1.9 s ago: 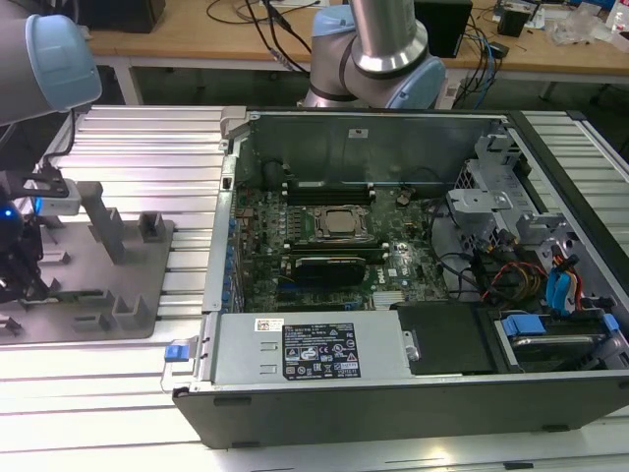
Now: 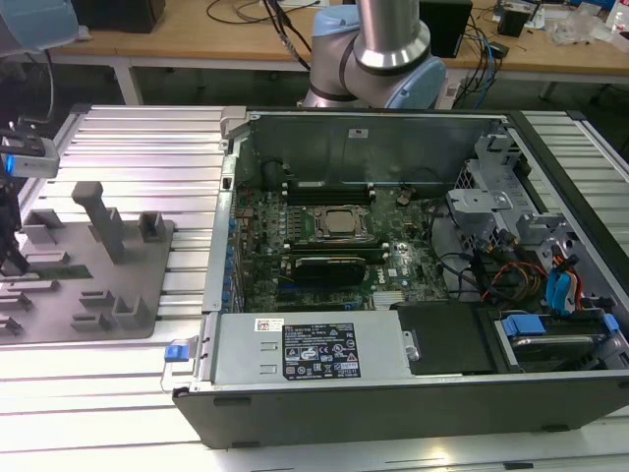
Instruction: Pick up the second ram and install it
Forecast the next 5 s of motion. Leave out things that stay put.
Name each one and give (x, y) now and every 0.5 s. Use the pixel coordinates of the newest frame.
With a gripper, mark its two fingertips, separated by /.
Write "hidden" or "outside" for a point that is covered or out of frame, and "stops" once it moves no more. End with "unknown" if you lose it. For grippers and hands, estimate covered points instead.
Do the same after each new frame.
green RAM stick: (33, 274) (28, 267) (22, 259) (14, 250) (5, 235) (1, 223) (0, 207) (0, 191) (0, 178) (0, 165) (0, 152)
gripper: (20, 282)/(20, 282) (14, 274)/(14, 274) (11, 269)/(11, 269) (3, 260)/(3, 260) outside outside outside outside outside outside outside

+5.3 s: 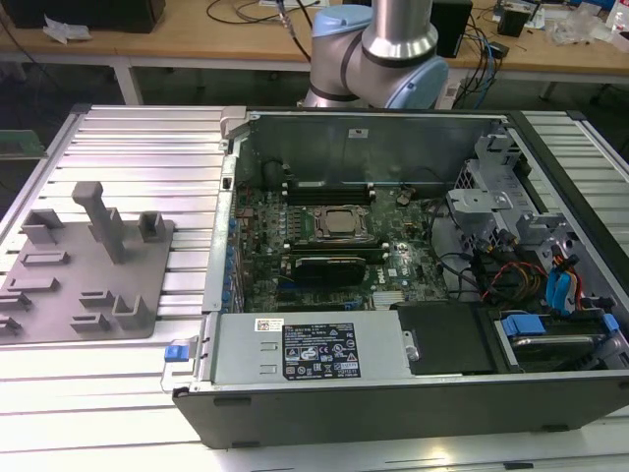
green RAM stick: (0, 145) (0, 146) (32, 146) (59, 147) (85, 147) (112, 147) (139, 147) (166, 147) (194, 147) (228, 149) (267, 151)
gripper: outside outside (23, 156)/(23, 156) (51, 156)/(51, 156) (74, 156)/(74, 156) (103, 156)/(103, 156) (147, 156)/(147, 156) (167, 156)/(167, 156) (186, 156)/(186, 156) (203, 157)/(203, 157) (233, 158)/(233, 158)

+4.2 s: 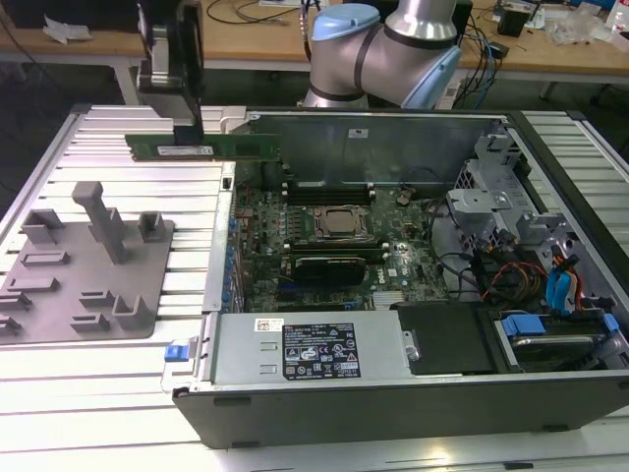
green RAM stick: (204, 147) (244, 150) (283, 152) (319, 156) (341, 167) (352, 176) (356, 180) (358, 182) (359, 184) (356, 181) (355, 181)
gripper: (195, 156)/(195, 156) (211, 157)/(211, 157) (253, 158)/(253, 158) (301, 162)/(301, 162) (329, 173)/(329, 173) (338, 181)/(338, 181) (343, 187)/(343, 187) (347, 191)/(347, 191) (346, 190)/(346, 190) stops

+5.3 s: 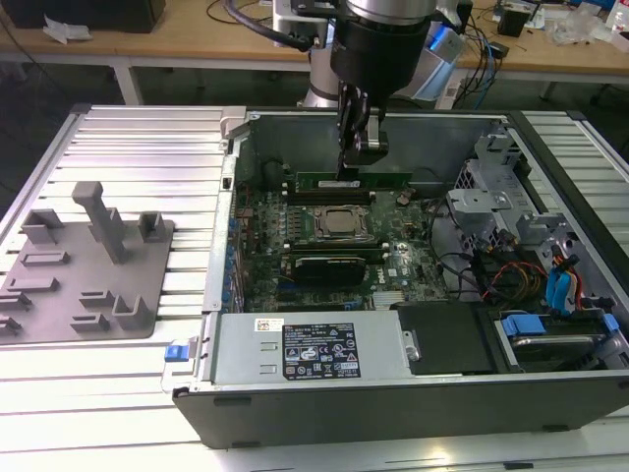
green RAM stick: (354, 182) (352, 186) (350, 187) (348, 187) (346, 193) (345, 199) (344, 205) (343, 211) (342, 215) (341, 218) (341, 221)
gripper: (341, 189)/(341, 189) (340, 193)/(340, 193) (339, 195)/(339, 195) (336, 193)/(336, 193) (335, 198)/(335, 198) (334, 206)/(334, 206) (333, 212)/(333, 212) (332, 219)/(332, 219) (331, 222)/(331, 222) (330, 224)/(330, 224) (330, 228)/(330, 228)

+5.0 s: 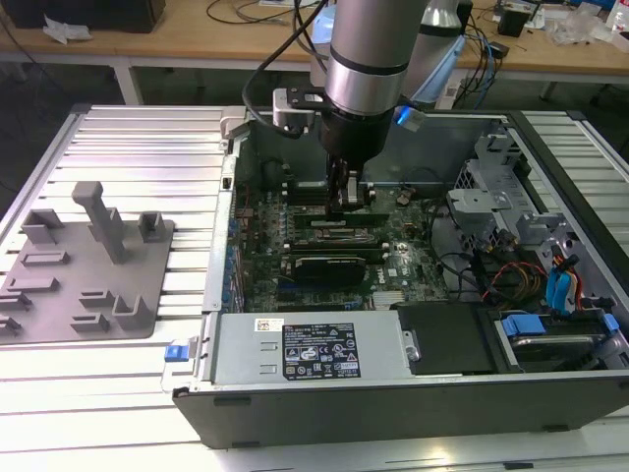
green RAM stick: (341, 221) (342, 222) (342, 223) (342, 223) (342, 224) (342, 224) (341, 229) (341, 233) stops
gripper: (330, 228)/(330, 228) (330, 230)/(330, 230) (330, 231)/(330, 231) (330, 231)/(330, 231) (330, 231)/(330, 231) (331, 232)/(331, 232) (330, 236)/(330, 236) (330, 241)/(330, 241) stops

